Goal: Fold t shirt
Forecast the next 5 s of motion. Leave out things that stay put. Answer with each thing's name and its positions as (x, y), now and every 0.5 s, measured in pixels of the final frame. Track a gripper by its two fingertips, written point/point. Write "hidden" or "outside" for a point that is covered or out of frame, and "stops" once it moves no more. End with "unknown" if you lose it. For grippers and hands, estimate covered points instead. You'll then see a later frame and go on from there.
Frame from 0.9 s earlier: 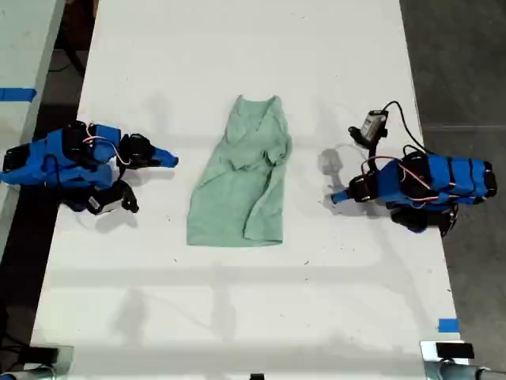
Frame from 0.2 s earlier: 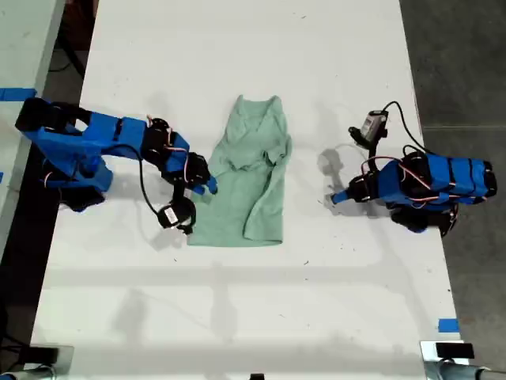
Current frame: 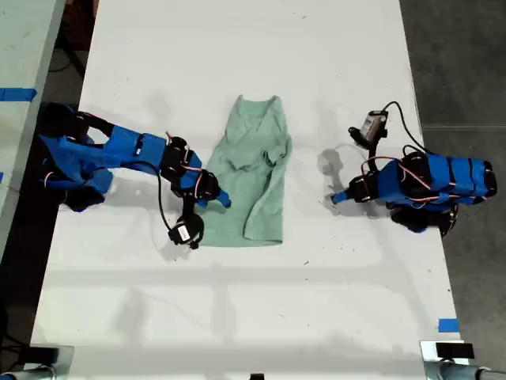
green t-shirt: (244, 179) (244, 179) (234, 181) (231, 181) (241, 178) stops
robot's left gripper: (213, 204)/(227, 205) (191, 202)/(206, 201) (195, 201)/(196, 201) (192, 191)/(192, 191) (245, 192)/(245, 192) (249, 194)/(261, 195) (208, 177)/(223, 182) (171, 156)/(175, 155) (173, 169)/(173, 169) (174, 165)/(174, 164) (174, 165)/(174, 165)

